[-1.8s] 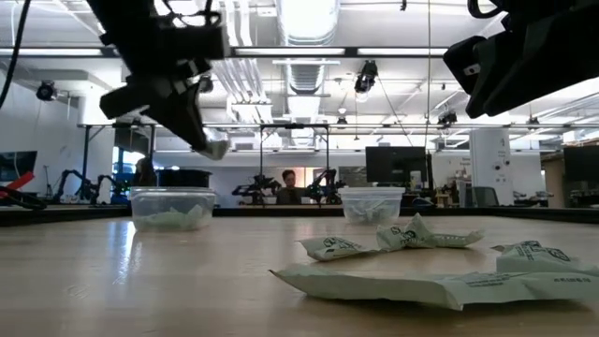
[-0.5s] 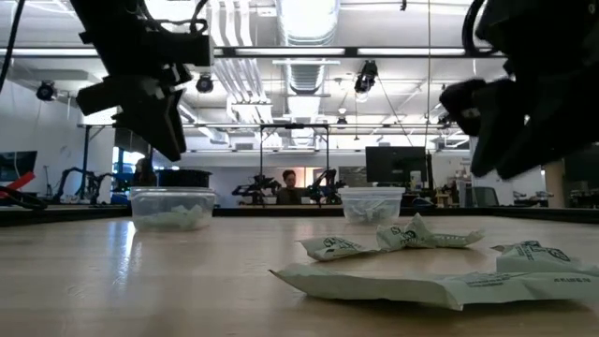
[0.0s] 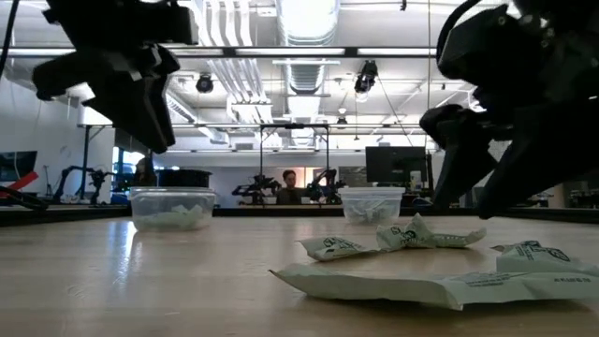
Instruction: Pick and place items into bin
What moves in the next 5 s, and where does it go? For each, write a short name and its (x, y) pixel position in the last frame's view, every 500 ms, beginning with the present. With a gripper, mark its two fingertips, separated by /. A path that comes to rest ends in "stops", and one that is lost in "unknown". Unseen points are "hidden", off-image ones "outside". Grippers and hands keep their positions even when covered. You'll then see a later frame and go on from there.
slim pale green packet: (453, 240) (451, 240) (447, 239) (442, 238) (432, 225) (402, 158) (381, 179) (371, 196) (371, 208) stops
robot's left gripper: (171, 145)/(165, 151) (167, 116)/(159, 121) (169, 109)/(161, 113) (170, 109)/(162, 113) (170, 109)/(162, 113) (173, 107)/(165, 112) (180, 103)/(172, 107) (180, 104)/(171, 108) (185, 101)/(176, 105) (264, 119)/(249, 123) (310, 207)/(301, 211)
robot's right gripper: (476, 214)/(440, 206) (475, 231)/(439, 221) (478, 246)/(447, 236) (465, 244)/(454, 240) (455, 233)/(454, 233) (415, 152)/(415, 152) (388, 167)/(388, 167) (380, 180)/(380, 179) (384, 159)/(383, 154) (464, 117)/(442, 118) (502, 120)/(472, 123)

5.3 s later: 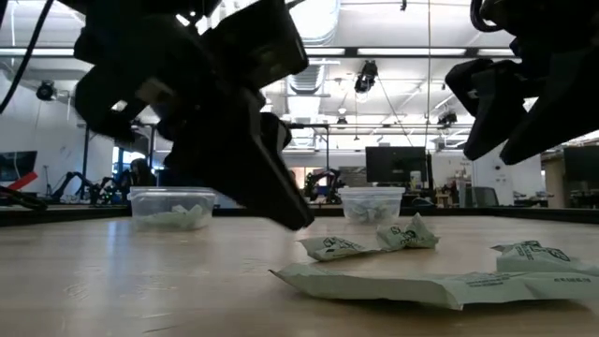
pale green packet with logo: (338, 248) (345, 247) (358, 246) (354, 231) (288, 133) (212, 121) (192, 146) (176, 187) (172, 214) stops
crumpled pale green packet: (407, 235) (410, 236) (411, 234) (433, 238) (439, 239) (439, 239) (440, 239) (443, 240) (434, 238) (421, 210) (404, 187)
robot's left gripper: (309, 227)/(303, 230) (313, 253)/(310, 257) (328, 255)/(327, 259) (328, 256)/(327, 256) (259, 152)/(259, 152) (189, 124)/(189, 124) (159, 153)/(159, 153) (163, 160)/(163, 161) (169, 149)/(171, 159) (177, 129)/(178, 137) (203, 85)/(200, 88)
robot's right gripper: (501, 161)/(471, 158) (497, 159)/(468, 156) (496, 159)/(469, 156) (497, 161)/(471, 158) (470, 180)/(442, 174) (441, 215)/(416, 210) (432, 213)/(411, 209) (437, 230)/(416, 225) (431, 229)/(426, 228) (422, 218)/(422, 218) (396, 142)/(396, 142)

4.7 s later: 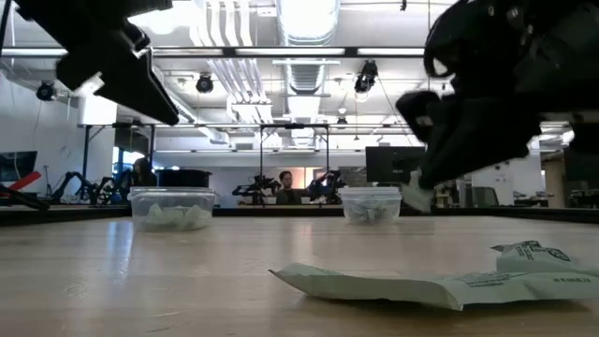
crumpled pale green packet: (416, 193) (395, 182) (377, 180) (373, 203) stops
long pale green packet: (369, 286) (369, 286) (369, 286) (369, 286) (369, 286) (369, 286) (347, 256) (320, 220) (294, 183) (239, 161) (188, 155)
flat green packet with dark marks: (519, 286) (519, 286) (519, 286) (519, 286) (519, 286) (519, 286) (501, 284) (478, 281) (455, 279) stops
robot's left gripper: (176, 115)/(176, 122) (219, 68)/(212, 69) (269, 104)/(249, 114) (322, 148)/(295, 154) (337, 225)/(302, 238) (336, 235)/(300, 246) (345, 281)/(308, 302) (330, 291)/(328, 292) (282, 202)/(282, 202) (215, 138)/(215, 138) (165, 152)/(165, 152)
robot's right gripper: (419, 187)/(419, 187) (386, 137)/(386, 137) (384, 171)/(384, 171) (381, 169)/(383, 163) (402, 99)/(400, 98) (423, 55)/(417, 57) (423, 57)/(417, 59) (423, 60)/(418, 62) (426, 65)/(421, 67) (450, 73)/(438, 78) (494, 136)/(474, 141)

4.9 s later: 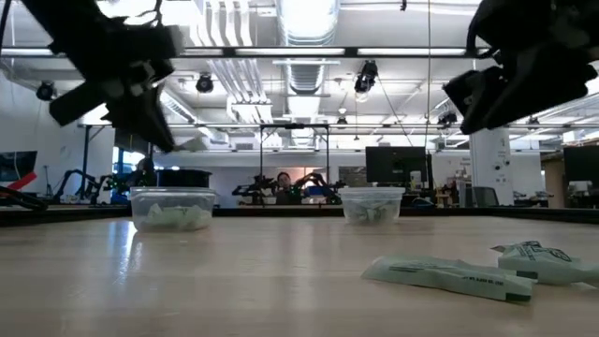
long pale green packet: (190, 146) (178, 191) (173, 210) stops
pale green packet with logo: (547, 263) (547, 263) (547, 263) (547, 263) (547, 263) (547, 263) (547, 263) (537, 262) (504, 250) (473, 205) (403, 178)
robot's left gripper: (174, 144)/(174, 144) (162, 159)/(161, 161) (171, 149)/(167, 158) (177, 146)/(175, 154) (177, 146)/(175, 155) (178, 145)/(176, 154) (179, 145)/(176, 154) (180, 144)/(177, 153) (180, 144)/(177, 153) (183, 142)/(181, 150) (186, 139)/(184, 146)
robot's right gripper: (484, 127)/(466, 131) (514, 152)/(491, 157) (537, 170)/(499, 178) (553, 236)/(490, 236) (570, 254)/(492, 254) (584, 251)/(500, 250) (560, 245)/(491, 244) (559, 269)/(490, 264) (534, 273)/(504, 270) (481, 200)/(478, 200) (376, 153)/(375, 152)

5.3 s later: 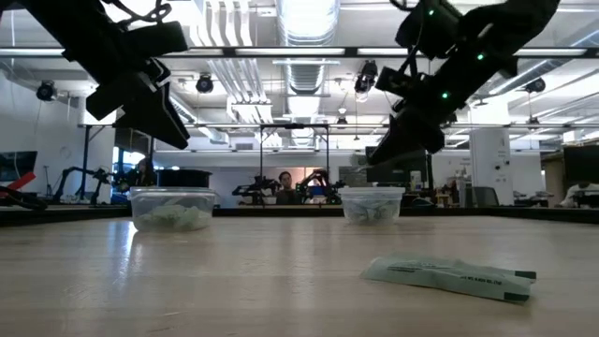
pale green packet with logo: (361, 162) (365, 195) (367, 201) stops
small pale green packet: hidden hidden hidden hidden hidden hidden hidden hidden hidden (419, 122) (368, 159)
robot's right gripper: (372, 163)/(372, 163) (373, 170)/(373, 168) (396, 121)/(384, 127) outside/(570, 141) outside outside outside outside (578, 171)/(578, 171) (402, 109)/(402, 109) (357, 150)/(357, 150)

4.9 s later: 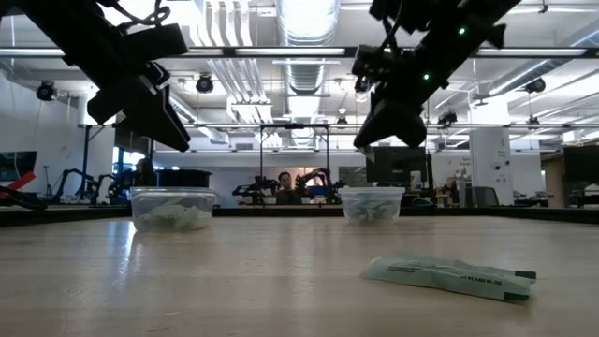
small pale green packet: (367, 153) (373, 180) (374, 195) (373, 199) (373, 199) (373, 199) hidden hidden hidden hidden (373, 199)
flat green packet with dark marks: (450, 278) (450, 278) (450, 278) (450, 278) (450, 278) (450, 278) (449, 277) (448, 274) (455, 271) (473, 267) (428, 262)
robot's right gripper: (357, 144)/(357, 144) (363, 172)/(363, 172) (361, 170)/(363, 165) (416, 141)/(397, 146) (462, 168)/(423, 173) (450, 206)/(392, 212) (436, 245)/(382, 247) (438, 265)/(385, 264) (427, 267)/(400, 265) (412, 267)/(412, 267) (391, 222)/(391, 222)

